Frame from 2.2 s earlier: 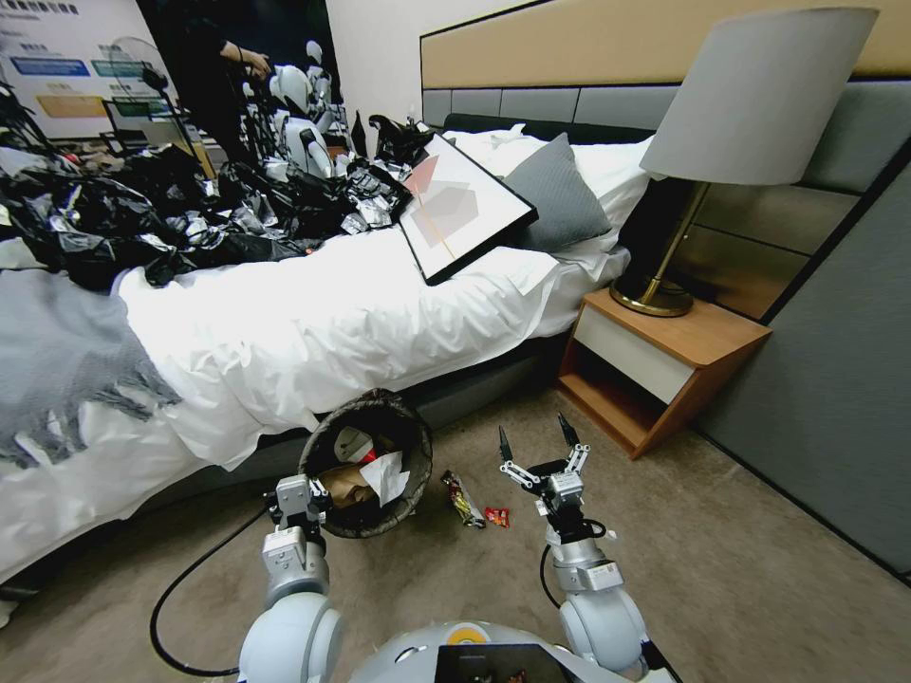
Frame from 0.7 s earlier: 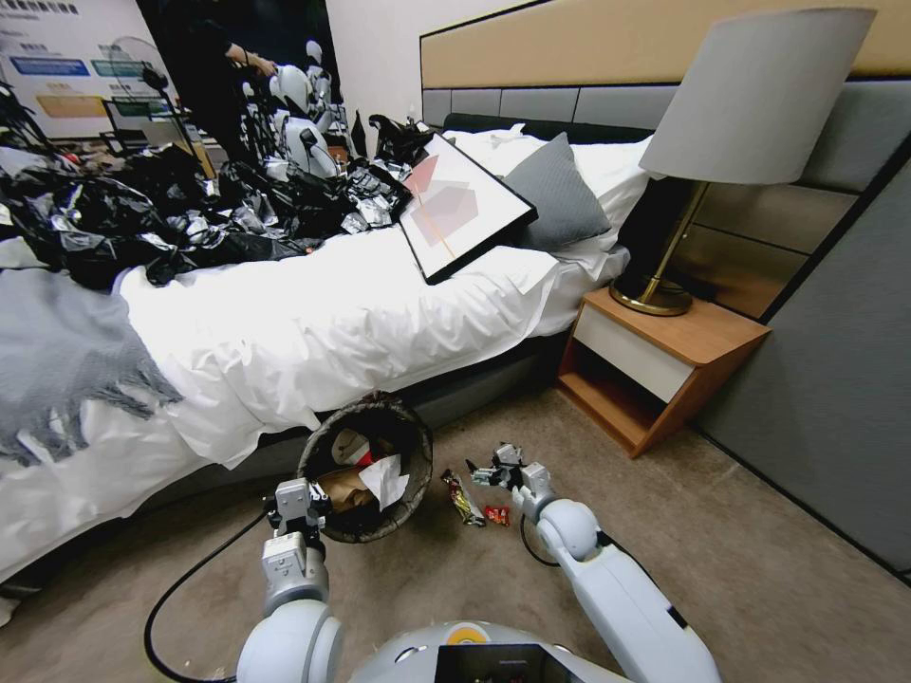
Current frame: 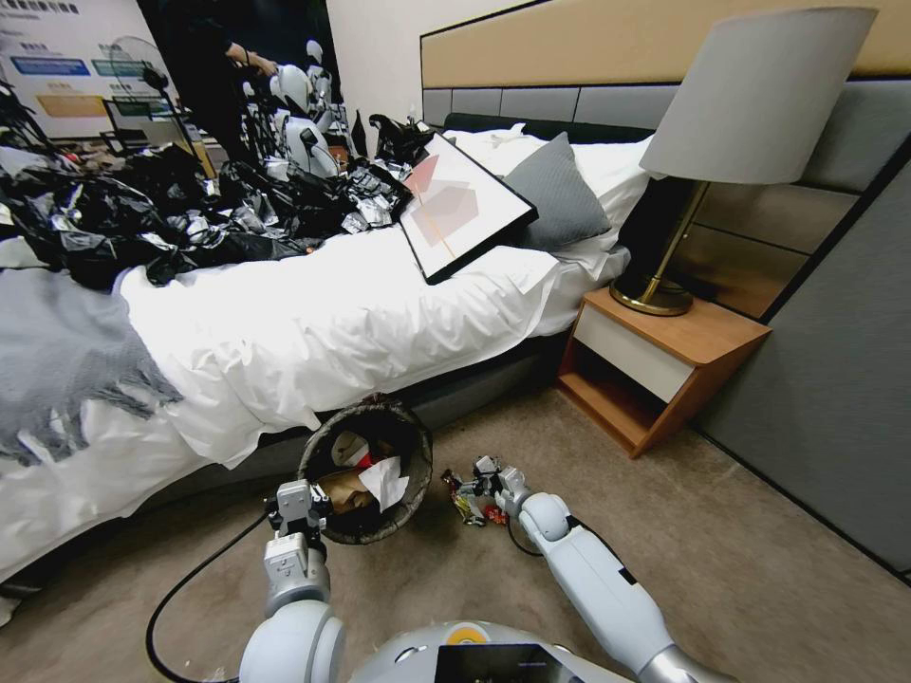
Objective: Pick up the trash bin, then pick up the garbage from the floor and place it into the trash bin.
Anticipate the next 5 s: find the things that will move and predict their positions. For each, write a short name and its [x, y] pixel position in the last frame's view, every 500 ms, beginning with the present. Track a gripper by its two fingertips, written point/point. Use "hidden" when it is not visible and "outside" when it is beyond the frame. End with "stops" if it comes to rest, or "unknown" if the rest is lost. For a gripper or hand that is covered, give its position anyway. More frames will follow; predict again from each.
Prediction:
long gold snack wrapper: [463, 499] [463, 499] [464, 498] [467, 494] [471, 490] [473, 463] [462, 398] [396, 405] [362, 439] [378, 456] [383, 462]
robot's right gripper: [477, 460]/[451, 481] [476, 473]/[451, 493] [480, 487]/[455, 505] [474, 490]/[458, 502] [469, 493]/[468, 494] [470, 476]/[470, 476] [458, 394]/[458, 395] [388, 405]/[388, 405] [360, 456]/[359, 456] [380, 466]/[380, 466] [389, 465]/[383, 471]

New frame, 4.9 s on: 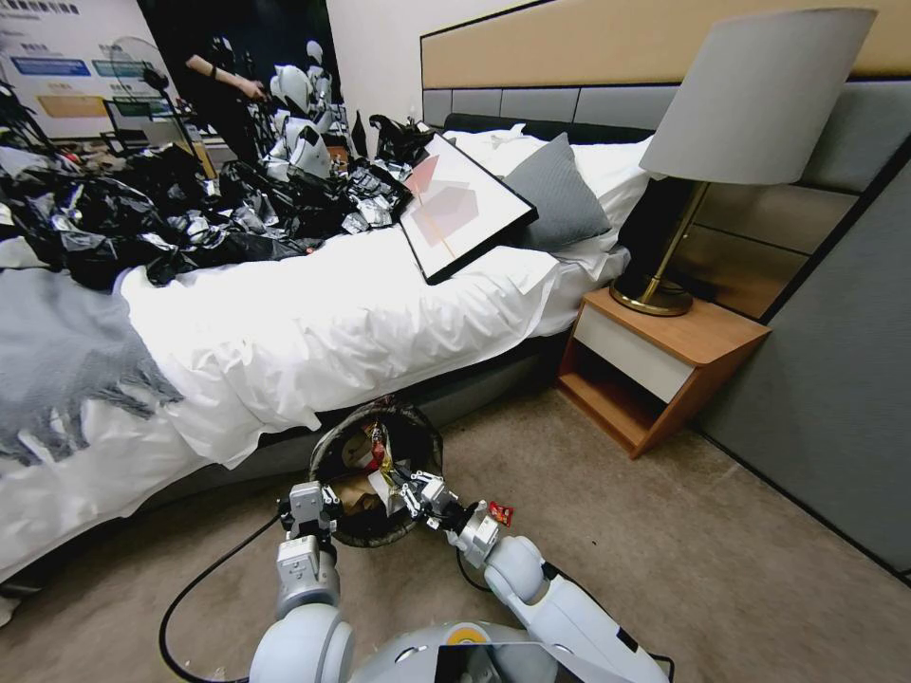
black-lined trash bin: [376, 472] [378, 475] [380, 478] [380, 496] stops
long gold snack wrapper: [383, 461] [386, 467] [389, 472] [389, 489] stops
robot's left gripper: [316, 469]/[317, 469] [317, 470]/[318, 470] [319, 474]/[320, 474] [320, 487]/[320, 487] stops
robot's right gripper: [387, 466]/[384, 470] [399, 456]/[376, 481] [409, 446]/[373, 486] [437, 384]/[382, 428] [542, 346]/[475, 374] [582, 387]/[528, 393] [536, 444]/[498, 452] [515, 470]/[483, 482] [516, 491]/[486, 506] [517, 494]/[487, 508] [512, 502]/[485, 517]

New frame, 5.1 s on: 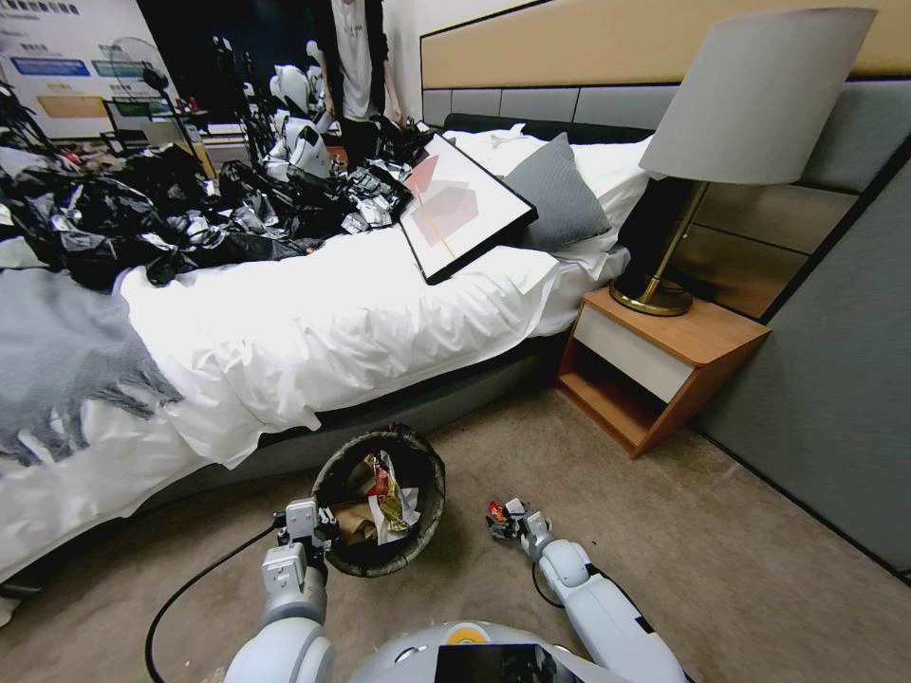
small red wrapper: [498, 512] [498, 512] [498, 512] [501, 512] [504, 511] [506, 510] [504, 501] [494, 454] [450, 405] [398, 444] [382, 468]
robot's right gripper: [512, 504]/[486, 519] [510, 510]/[490, 522] [512, 511]/[491, 523] [515, 510]/[495, 522] [512, 516]/[505, 520] [508, 516]/[507, 516] [506, 508]/[506, 509] [500, 447]/[500, 447] [446, 390]/[446, 390] [380, 458]/[380, 458] [380, 473]/[380, 473]

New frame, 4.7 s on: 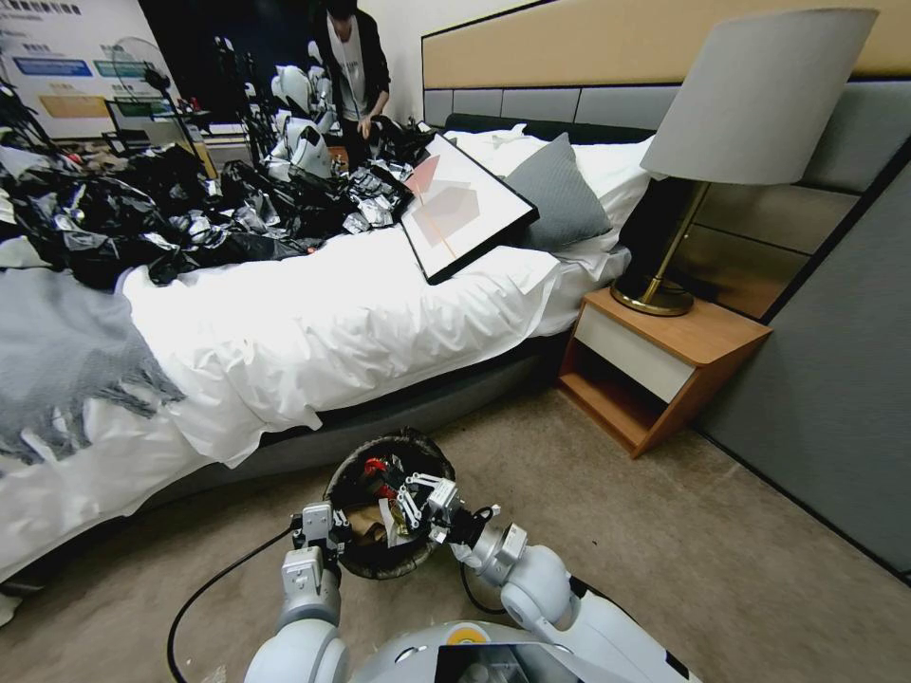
small red wrapper: [376, 468] [386, 468] [392, 472] hidden hidden [429, 516] [428, 516] [429, 513] stops
flattened red and white paper cup: hidden hidden hidden hidden hidden hidden hidden hidden hidden [453, 492] [480, 493]
robot's right gripper: [375, 470]/[375, 470] [384, 473]/[384, 473] [394, 472]/[385, 482] [410, 465]/[380, 497] [417, 447]/[379, 487] [447, 387]/[394, 429] [540, 396]/[483, 411] [554, 407]/[500, 417] [556, 404]/[502, 413] [553, 398]/[498, 408] [552, 396]/[498, 406]

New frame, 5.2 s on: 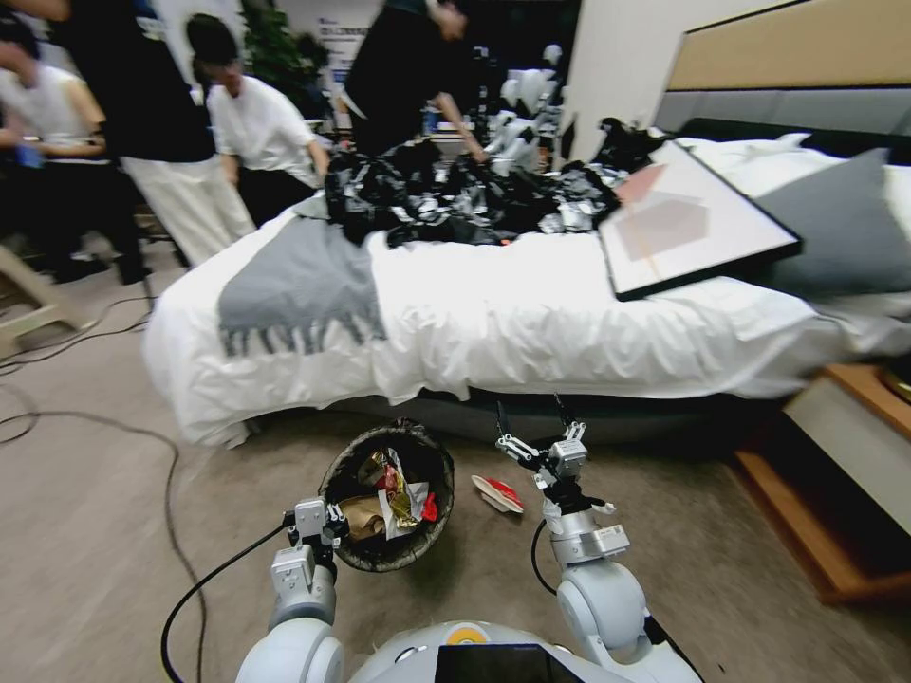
flattened red and white paper cup: [498, 494] [523, 500] [532, 502] [530, 503] [525, 503] [523, 503] [527, 499] [527, 494] [524, 487] [519, 468] [486, 403]
robot's right gripper: [552, 395]/[497, 405] [549, 394]/[495, 405] [543, 426]/[499, 436] [536, 474]/[500, 486] [534, 504]/[501, 517] [539, 493]/[508, 506] [541, 486]/[513, 497] [533, 486]/[520, 491] [525, 487]/[525, 487] [519, 457]/[518, 457] [475, 358]/[475, 359]

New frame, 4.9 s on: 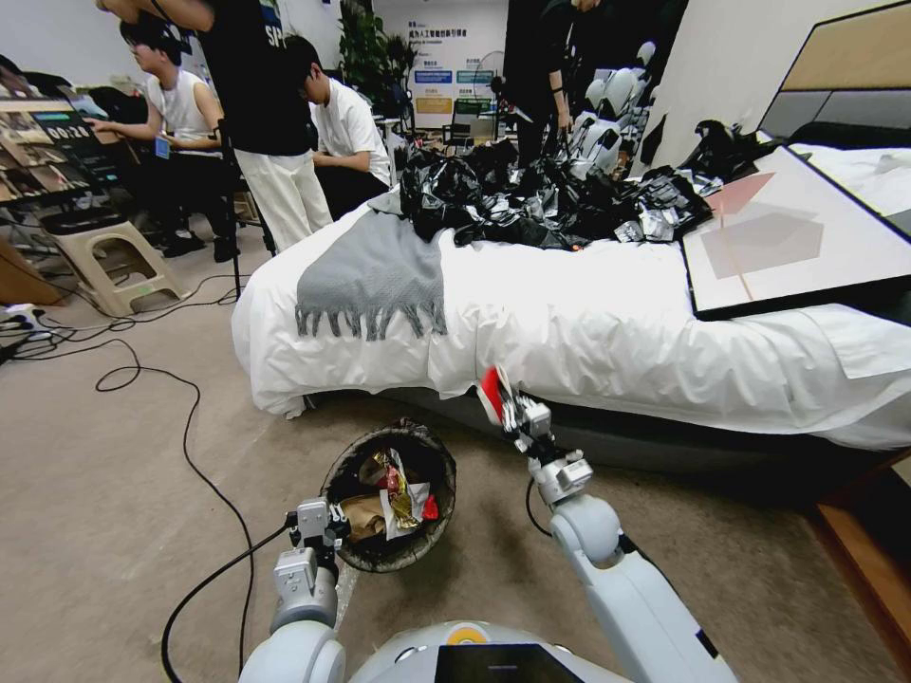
flattened red and white paper cup: [497, 398] [444, 420] [411, 441] [407, 458] [405, 475] [408, 486] [416, 480] [421, 477] stops
robot's right gripper: [491, 370]/[490, 370] [428, 400]/[427, 401] [404, 436]/[404, 437] [404, 445]/[403, 445] [404, 463]/[403, 463] [405, 478]/[405, 478] [414, 468]/[397, 486] [428, 451]/[392, 488] [429, 440]/[391, 479] [458, 393]/[407, 431] [540, 403]/[486, 417]

